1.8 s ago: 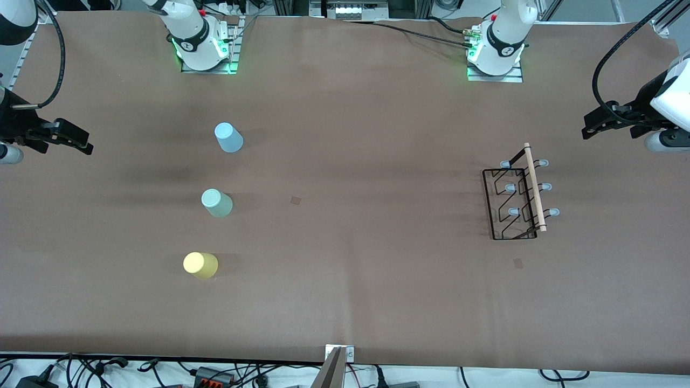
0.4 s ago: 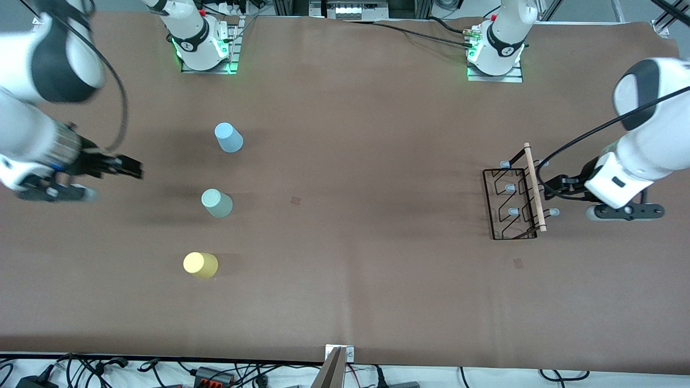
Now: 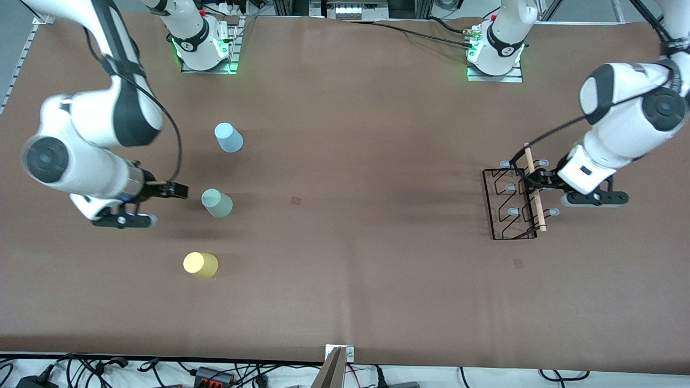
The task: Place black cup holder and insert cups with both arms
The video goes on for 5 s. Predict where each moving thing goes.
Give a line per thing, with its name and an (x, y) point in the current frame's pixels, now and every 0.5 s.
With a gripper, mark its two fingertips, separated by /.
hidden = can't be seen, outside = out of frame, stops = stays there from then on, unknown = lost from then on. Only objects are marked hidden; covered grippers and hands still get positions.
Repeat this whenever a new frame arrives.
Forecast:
black wire cup holder with wooden handle: (517, 197) (517, 197) (517, 197) (518, 196) (520, 195) (444, 198) (373, 191) (335, 186) (326, 184) stops
pale green cup: (217, 203) (217, 203) (217, 203) (217, 203) (217, 203) (217, 203) (217, 203) (213, 208) (196, 206) (199, 198) (229, 185)
robot's left gripper: (529, 191)/(563, 191) (521, 180)/(549, 180) (522, 179)/(541, 179) (528, 179)/(534, 179) (531, 176)/(537, 175) (454, 182)/(460, 182) (368, 168)/(373, 169) (325, 164)/(330, 165) (316, 163)/(322, 164) (313, 165)/(324, 166) (368, 192)/(404, 186)
robot's right gripper: (148, 194)/(182, 195) (186, 201)/(216, 203) (197, 200)/(225, 203) (196, 200)/(223, 204) (197, 199)/(225, 203) (198, 199)/(225, 202) (200, 194)/(224, 197) (201, 198)/(220, 200) (170, 193)/(192, 196) (170, 192)/(192, 195) (176, 190)/(197, 193)

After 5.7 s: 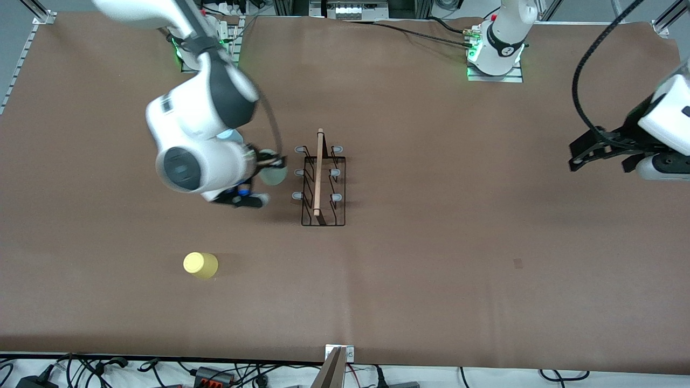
pale green cup: (271, 168) (283, 164) (294, 160) (304, 157) stops
robot's left gripper: (573, 166)/(623, 168) (596, 161)/(643, 169) (579, 131)/(625, 137) (573, 133)/(618, 140) stops
robot's right gripper: (257, 156)/(279, 159) (282, 141)/(304, 142) (283, 142)/(305, 144) (284, 141)/(306, 142) (289, 146)/(310, 147) (266, 157)/(298, 162) (199, 230)/(229, 241) (172, 254)/(203, 258) (176, 260)/(207, 263) (178, 262)/(208, 264) (183, 264)/(206, 266)

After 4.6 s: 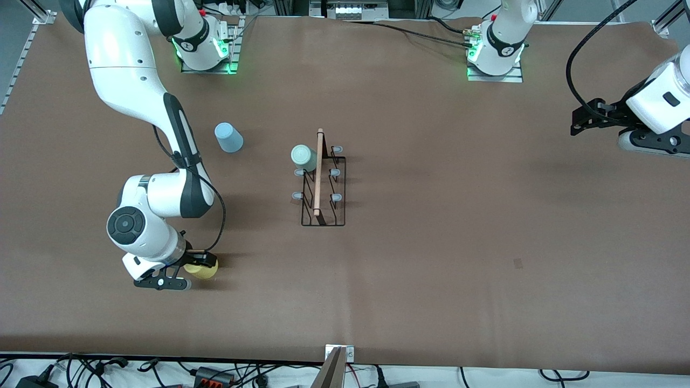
yellow cup: (201, 264) (200, 265) (225, 247) (254, 226) (282, 207) (289, 203) (296, 200) (300, 199) stops
robot's right gripper: (178, 262)/(209, 265) (184, 265)/(205, 266) (189, 254)/(212, 255) (233, 221)/(258, 222) (267, 202)/(291, 206) (273, 200)/(296, 205) (279, 199)/(301, 203) (282, 199)/(305, 202) (264, 203)/(297, 210) (196, 211)/(232, 219) (136, 212)/(174, 221)

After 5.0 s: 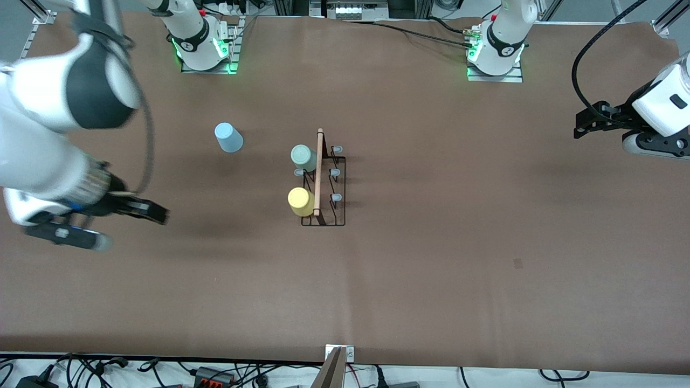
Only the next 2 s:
robot's left gripper: (576, 135)/(621, 141) (576, 136)/(621, 142) (576, 135)/(621, 142) (579, 135)/(624, 141) (591, 136)/(637, 140)
robot's right gripper: (127, 211)/(165, 221) (47, 187)/(89, 189) (35, 172)/(78, 174) (57, 159)/(96, 161) (51, 148)/(92, 149)

